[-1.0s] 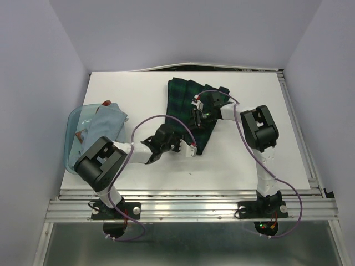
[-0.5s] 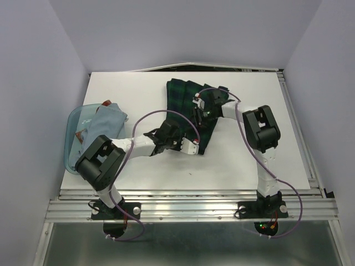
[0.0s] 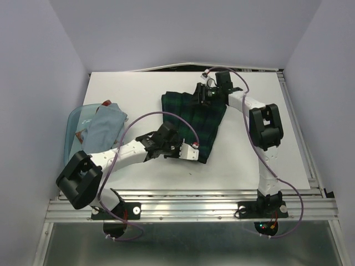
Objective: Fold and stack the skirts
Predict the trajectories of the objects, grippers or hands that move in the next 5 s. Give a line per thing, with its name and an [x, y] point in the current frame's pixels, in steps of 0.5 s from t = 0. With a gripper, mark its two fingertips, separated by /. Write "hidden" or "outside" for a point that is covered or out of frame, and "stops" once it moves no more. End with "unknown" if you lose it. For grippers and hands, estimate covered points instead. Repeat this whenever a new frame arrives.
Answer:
dark green plaid skirt: [193, 124] [190, 132] [188, 139] [189, 142] stops
robot's left gripper: [180, 149]/[179, 151] [179, 151]/[179, 153] [182, 140]/[183, 142] [180, 148]/[180, 150] [182, 148]/[182, 150] [183, 131]/[183, 133] [185, 129]/[185, 131] [187, 127]/[188, 131] [184, 104]/[188, 121] [172, 118]/[175, 124] [183, 126]/[183, 126]
robot's right gripper: [185, 105]/[189, 107] [176, 126]/[179, 127] [173, 146]/[175, 147] [172, 114]/[179, 112] [184, 120]/[186, 120] [184, 133]/[186, 133] [184, 134]/[185, 134] [184, 134]/[185, 134] [183, 121]/[187, 123] stops

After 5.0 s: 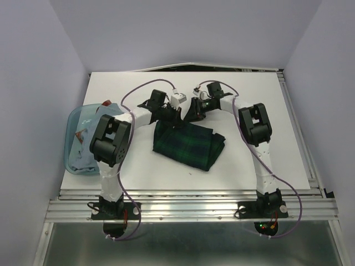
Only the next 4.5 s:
dark green plaid skirt: [187, 144] [186, 141] [186, 141] [202, 140] [229, 136] [234, 127] [244, 108] [249, 91] [253, 88] [254, 88]
robot's left gripper: [183, 126]/[183, 126] [179, 115]/[186, 118] [144, 80]/[161, 86] [139, 98]/[155, 106] [141, 97]/[157, 106] [139, 100]/[155, 108] [140, 102]/[155, 109] [140, 101]/[156, 108] [140, 93]/[156, 100] [141, 107]/[156, 113]
robot's right gripper: [184, 120]/[187, 121] [201, 92]/[210, 93] [171, 143]/[180, 139] [200, 152]/[205, 145] [225, 136]/[237, 128] [224, 147]/[239, 145] [236, 122]/[251, 123] [250, 100]/[263, 98] [251, 94]/[266, 92] [243, 106]/[259, 103]

